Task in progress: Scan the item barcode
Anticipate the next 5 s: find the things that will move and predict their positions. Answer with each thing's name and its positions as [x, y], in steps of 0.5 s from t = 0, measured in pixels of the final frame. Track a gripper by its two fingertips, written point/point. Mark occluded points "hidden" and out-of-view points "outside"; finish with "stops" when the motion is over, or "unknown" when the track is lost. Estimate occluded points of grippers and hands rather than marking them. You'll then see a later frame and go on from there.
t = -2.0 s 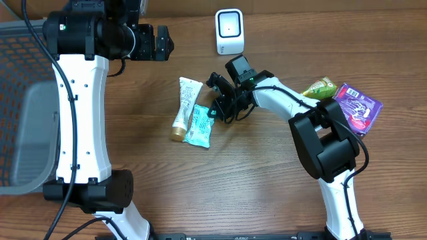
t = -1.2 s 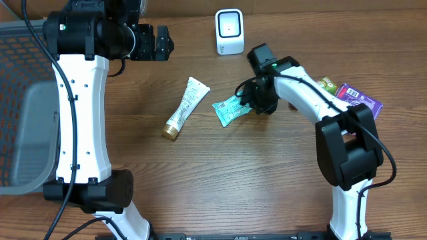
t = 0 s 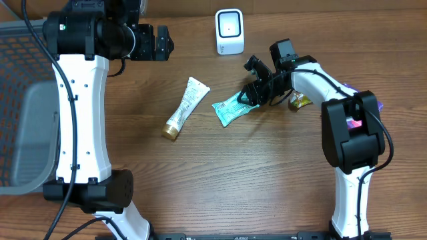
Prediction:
teal packet: [234, 109] [233, 110] [242, 95] [253, 72] [249, 56] [253, 21] [248, 18] [240, 25] [235, 27] [234, 30] [240, 44]
robot's right gripper: [238, 101]/[249, 96] [240, 102]/[241, 102] [257, 79]/[257, 79] [267, 68]/[267, 68] [264, 57]/[264, 57] [258, 14]/[258, 14] [239, 9]/[239, 9] [234, 19]/[234, 19] [232, 27]/[232, 27] [228, 21]/[228, 21] [243, 21]/[243, 21]

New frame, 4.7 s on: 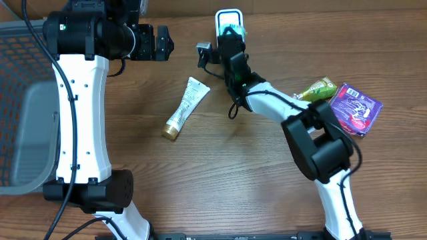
teal packet: [234, 33] [244, 51] [254, 78] [277, 93] [293, 96] [305, 97] stops
white tube with gold cap: [187, 108] [187, 108] [187, 108] [187, 108] [187, 108] [187, 108] [187, 108] [187, 108] [203, 113] [241, 115] [258, 113]
green snack packet: [314, 93] [314, 93] [314, 93] [318, 94] [325, 95] [333, 96] stops
purple packet: [352, 110] [352, 110] [352, 110] [352, 110] [358, 111] [365, 113] stops
robot's right gripper: [229, 30]/[229, 30] [252, 34]/[252, 34] [265, 81]/[265, 81] [290, 92]/[290, 92] [318, 97]/[332, 100] [294, 66]/[322, 73] [196, 73]/[216, 76] [156, 101]/[175, 101] [169, 117]/[189, 117] [221, 111]/[242, 113] [247, 101]/[273, 107]

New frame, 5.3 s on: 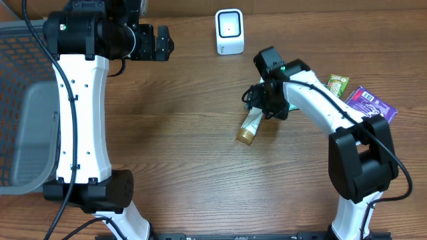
white tube with gold cap: [257, 112] [255, 112] [253, 113] [254, 112] [253, 113] [252, 121] [239, 136] [236, 139] [234, 139] [237, 136] [241, 133]
robot's right gripper: [250, 108]/[272, 115] [253, 115]/[259, 117] [227, 125]/[247, 130] [217, 98]/[244, 96] [245, 80]/[270, 70] [253, 111]/[277, 102] [241, 133]/[261, 126] [221, 130]/[241, 119] [196, 169]/[215, 150] [196, 170]/[214, 149] [208, 129]/[232, 113]

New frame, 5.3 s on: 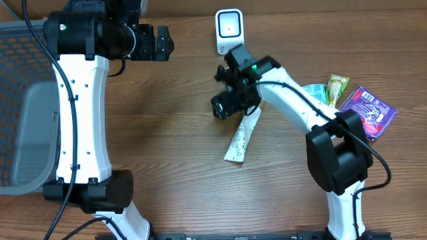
white tube with gold cap: [244, 131] [244, 131] [243, 131] [239, 130] [234, 119] [232, 113] [233, 113] [231, 113] [230, 101] [230, 84] [239, 74]
robot's right gripper: [215, 116]/[237, 106] [242, 106]/[274, 110] [231, 134]/[257, 140] [236, 138]/[241, 140] [231, 119]/[233, 118] [227, 122]/[239, 119] [225, 122]/[239, 122] [226, 120]/[237, 122] [229, 120]/[229, 120] [229, 93]/[230, 92] [238, 85]/[238, 85]

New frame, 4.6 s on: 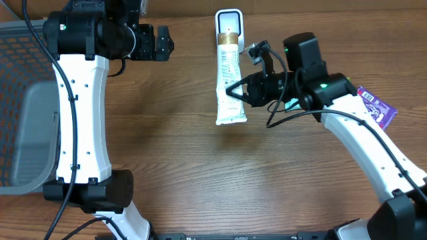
teal packet: [305, 97] [305, 97] [305, 97] [305, 97] [305, 97] [305, 97] [305, 97] [305, 97] [305, 97] [316, 98] [326, 99]
white tube with gold cap: [230, 80] [239, 74] [240, 72] hidden [244, 12] [246, 17] [250, 21] [218, 53] [280, 78] [293, 86] [305, 93]
green snack packet: [333, 96] [333, 96] [333, 96] [333, 96] [333, 96] [333, 96] [333, 96] [333, 96] [333, 96] [341, 98] [348, 100]
purple packet: [365, 113] [365, 113] [365, 113] [365, 113] [365, 113] [365, 113] [365, 113] [365, 113] [365, 113] [371, 114] [377, 115]
robot's right gripper: [228, 91]/[229, 91] [238, 86]/[238, 86] [249, 70]/[250, 70] [256, 16]/[257, 16] [250, 18]/[251, 18] [254, 25]/[254, 24] [257, 28]/[257, 28] [233, 64]/[233, 63] [277, 89]/[277, 89] [283, 98]/[285, 98] [299, 103]/[322, 105]

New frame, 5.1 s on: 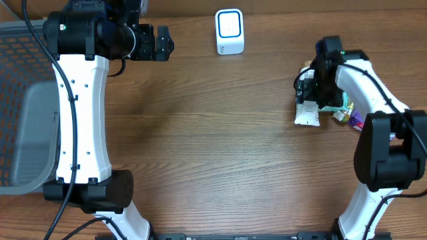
robot's left gripper: [133, 46]/[170, 45] [133, 46]/[170, 45] [133, 46]/[170, 45] [133, 46]/[170, 45] [133, 46]/[170, 45] [133, 46]/[170, 45] [133, 46]/[170, 45] [133, 46]/[170, 45] [131, 47]/[168, 46] [133, 33]/[173, 47] [141, 100]/[177, 120]
robot's right gripper: [299, 101]/[325, 103] [314, 72]/[353, 76] [338, 110]/[384, 111] [354, 116]/[401, 117] [330, 119]/[371, 115] [313, 134]/[349, 126] [309, 139]/[344, 132] stops

